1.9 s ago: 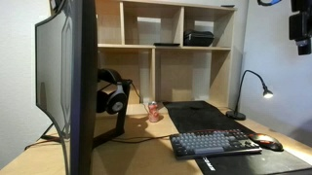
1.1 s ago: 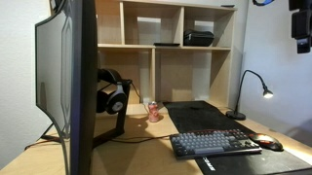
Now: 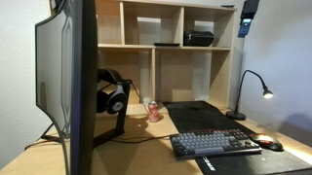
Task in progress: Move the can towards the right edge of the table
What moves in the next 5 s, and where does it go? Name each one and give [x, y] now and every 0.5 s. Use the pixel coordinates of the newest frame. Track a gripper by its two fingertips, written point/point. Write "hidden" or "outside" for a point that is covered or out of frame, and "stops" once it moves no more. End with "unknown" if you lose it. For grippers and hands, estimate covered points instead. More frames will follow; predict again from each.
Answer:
gripper: [241, 37]/[244, 35] [228, 43]/[230, 41] [188, 54]/[183, 53] [187, 63]/[180, 62] [171, 81]/[160, 79] [166, 82]/[155, 81] [163, 87]/[151, 88] [163, 91]/[150, 92] [167, 96]/[156, 97] [153, 99]/[141, 99] [154, 100]/[141, 101]

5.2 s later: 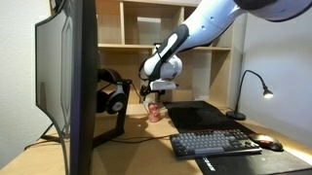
pink soda can: [154, 112] [154, 112] [154, 112] [154, 111] [154, 110] [156, 102] [165, 85] [178, 74] [197, 69] [217, 65] [232, 61]
gripper: [157, 98]/[145, 100] [158, 100]/[145, 101] [159, 102]/[146, 103] [158, 105]/[147, 106] [157, 106]/[148, 107] [159, 95]/[151, 95] [167, 80]/[159, 80] [182, 68]/[172, 67] [210, 60]/[196, 59] [220, 62]/[206, 61] [241, 54]/[226, 51]

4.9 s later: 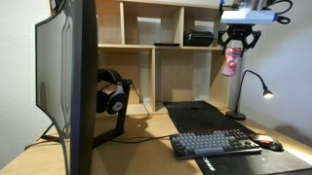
pink soda can: [231, 62] [235, 59] [239, 56] [243, 54] [247, 56] [260, 52] [295, 59] [310, 79] [310, 101] [309, 120] [307, 127]
gripper: [239, 56]/[224, 54] [240, 52]/[227, 47] [249, 52]/[237, 46] [252, 50]/[242, 44] [259, 53]/[253, 45] [260, 52]/[255, 45] outside outside outside outside [309, 121]/outside

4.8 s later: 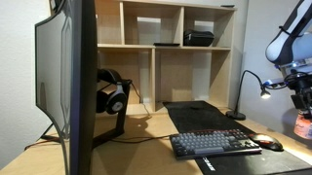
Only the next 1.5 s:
pink soda can: [305, 123] [310, 134] [305, 139] [305, 140]
gripper: [309, 119]/outside outside [308, 134]/outside [305, 133]/outside

